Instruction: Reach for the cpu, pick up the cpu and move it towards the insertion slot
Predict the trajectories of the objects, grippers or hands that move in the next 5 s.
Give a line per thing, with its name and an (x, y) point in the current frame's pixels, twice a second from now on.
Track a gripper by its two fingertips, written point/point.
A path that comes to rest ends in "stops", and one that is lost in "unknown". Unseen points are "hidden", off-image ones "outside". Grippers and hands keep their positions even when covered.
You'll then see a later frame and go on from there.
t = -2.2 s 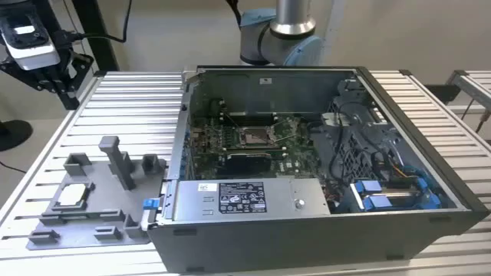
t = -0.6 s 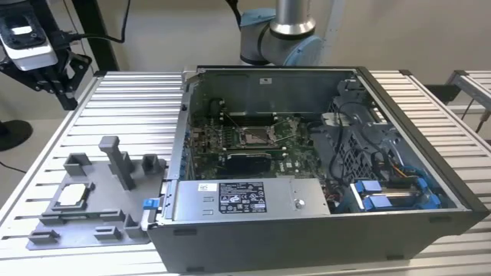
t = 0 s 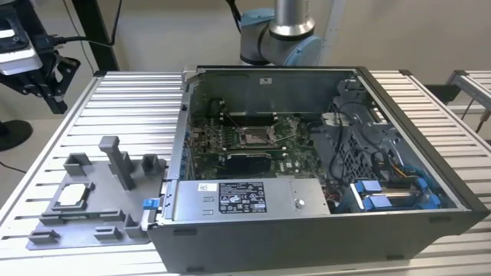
gripper: (59, 110)/(59, 110) (52, 116)/(52, 116) (45, 121)/(45, 121) (43, 122)/(43, 122) (43, 122)/(43, 122) (67, 116)/(9, 117) (67, 116)/(9, 117) (68, 116)/(10, 118) (68, 118)/(11, 119) (69, 120)/(12, 121) (70, 121)/(13, 123)

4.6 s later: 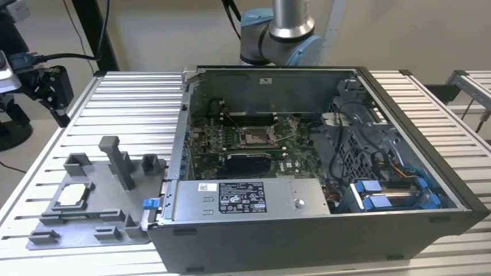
gripper: (69, 120)/(13, 122) (70, 121)/(14, 123) (71, 122)/(14, 124) (72, 125)/(16, 126) (73, 127)/(18, 129) (74, 128)/(19, 130) (75, 130)/(20, 132) (75, 131)/(21, 133) stops

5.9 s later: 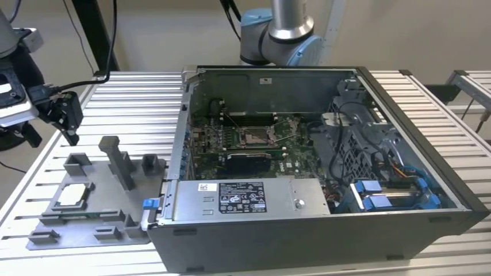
gripper: (79, 139)/(26, 141) (79, 139)/(26, 141) (79, 139)/(26, 142) (80, 141)/(27, 143) (80, 142)/(28, 144) (80, 142)/(28, 145) (80, 142)/(28, 145) (81, 143)/(28, 145) (81, 145)/(29, 148) (80, 148)/(28, 150) (79, 149)/(27, 152)

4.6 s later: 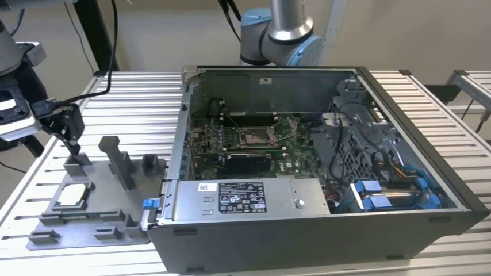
gripper: (80, 148)/(28, 151) (79, 150)/(27, 152) (78, 151)/(27, 153) (78, 152)/(27, 154) (78, 153)/(26, 155) (78, 154)/(27, 156) (78, 154)/(27, 157) (78, 155)/(27, 157) (78, 155)/(28, 158) (79, 157)/(28, 159) (78, 160)/(28, 163)

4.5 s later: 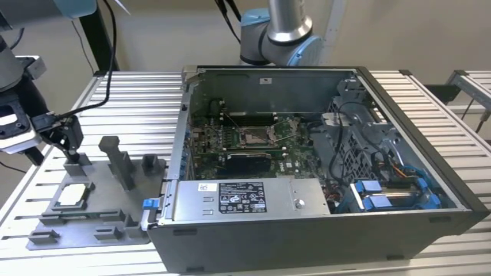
gripper: (79, 157)/(28, 159) (78, 160)/(28, 163) (79, 163)/(28, 166) (79, 165)/(28, 168) (79, 165)/(29, 168) (79, 166)/(29, 168) (80, 167)/(30, 170) (81, 169)/(32, 171) (83, 171)/(34, 174) (83, 172)/(35, 175) (84, 174)/(36, 177)

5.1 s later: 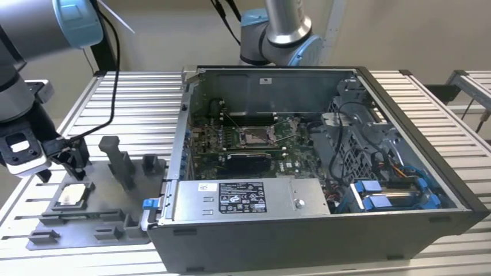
gripper: (85, 174)/(36, 177) (85, 175)/(37, 178) (86, 176)/(38, 178) (86, 176)/(38, 179) (86, 177)/(38, 179) (86, 178)/(39, 181) (87, 179)/(40, 182) (88, 180)/(41, 183) (88, 181)/(42, 184) stops

